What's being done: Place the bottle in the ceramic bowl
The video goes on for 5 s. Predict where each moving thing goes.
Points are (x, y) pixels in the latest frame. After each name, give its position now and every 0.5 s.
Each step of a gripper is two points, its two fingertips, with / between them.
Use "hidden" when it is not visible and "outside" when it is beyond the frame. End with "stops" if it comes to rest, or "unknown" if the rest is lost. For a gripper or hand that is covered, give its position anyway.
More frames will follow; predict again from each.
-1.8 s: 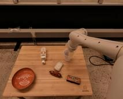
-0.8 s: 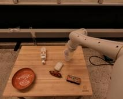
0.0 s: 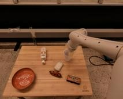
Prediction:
robot's right gripper: (67, 47)/(70, 59) (66, 47)/(70, 59) (66, 47)/(70, 59) (66, 47)/(70, 59) (62, 47)/(66, 58) (55, 45)/(58, 56) (50, 47)/(55, 57) (48, 48)/(52, 58) (47, 48)/(50, 58) (48, 48)/(49, 58) (50, 47)/(49, 57)

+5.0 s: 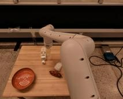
robot's right gripper: (50, 47)/(49, 57) (50, 47)/(49, 57) (50, 47)/(49, 57) (50, 47)/(48, 56) (51, 47)/(47, 55) (52, 47)/(46, 55) (53, 48)/(45, 54) (51, 47)/(43, 53) (48, 47)/(38, 52) (45, 49)/(35, 53) (44, 51)/(34, 55)

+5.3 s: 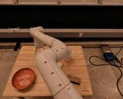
small white bottle: (42, 55) (40, 55) hidden hidden hidden hidden hidden hidden hidden hidden hidden
robot's right gripper: (45, 53)/(35, 57) (45, 54)/(35, 58) (43, 54)/(33, 58) (41, 54)/(31, 59) (40, 55)/(30, 61) (39, 59)/(30, 63) (37, 62)/(34, 63) (36, 61)/(35, 61) (34, 59)/(33, 59) (30, 58)/(30, 59) (24, 60)/(23, 61)

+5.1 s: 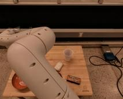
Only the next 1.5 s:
robot's right gripper: (23, 60)/(22, 61) (19, 62)/(16, 64) (21, 62)/(11, 70) (21, 63)/(8, 73)

